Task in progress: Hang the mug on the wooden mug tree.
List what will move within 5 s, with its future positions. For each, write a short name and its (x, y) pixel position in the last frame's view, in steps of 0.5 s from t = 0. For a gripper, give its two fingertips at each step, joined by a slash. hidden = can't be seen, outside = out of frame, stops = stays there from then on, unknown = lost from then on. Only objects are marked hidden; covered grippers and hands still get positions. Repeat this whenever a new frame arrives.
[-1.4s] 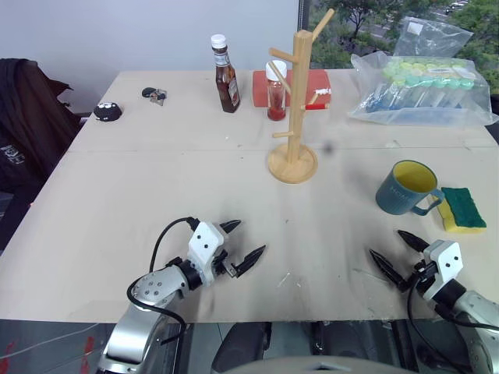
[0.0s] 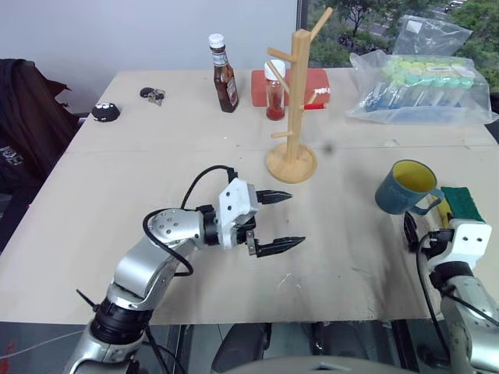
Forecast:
blue mug with yellow interior: (408, 188) (406, 185) (411, 186) (402, 182) (400, 182) (381, 164) (362, 147) (342, 129) (329, 130) (317, 130) (303, 133)
green and yellow sponge: (461, 210) (459, 208) (462, 206) (457, 203) (457, 200) (459, 200) (462, 200) stops
left gripper: (292, 196)/(306, 238) (303, 195)/(316, 239) (306, 193)/(320, 238) (305, 191)/(320, 235) (305, 190)/(320, 234) (281, 177)/(305, 214) (257, 165)/(290, 194) (235, 157)/(274, 180) (234, 153)/(274, 176) (233, 150)/(274, 173) (234, 148)/(275, 170)
right gripper: (406, 211)/(450, 213) (411, 203)/(448, 205) (427, 197)/(440, 195) (420, 192)/(430, 189) (416, 190)/(426, 187) (396, 162)/(403, 158) (377, 134)/(380, 128) (356, 108)/(356, 100) (342, 109)/(342, 102) (328, 108)/(329, 102) (320, 114)/(328, 87)

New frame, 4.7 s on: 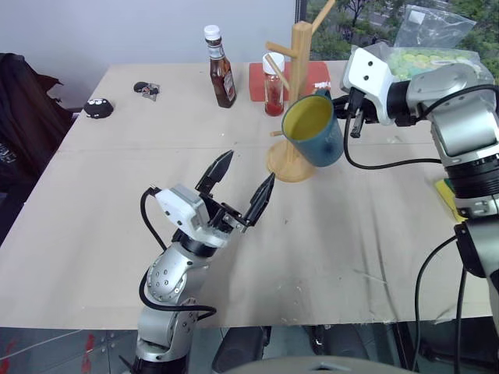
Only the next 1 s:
blue mug with yellow interior: (313, 129) (297, 135) (306, 135)
left gripper: (233, 150)/(274, 172) (234, 147)/(275, 169) (229, 205)/(260, 224)
right gripper: (323, 108)/(324, 101) (317, 118)/(331, 78) (368, 173)/(388, 152)

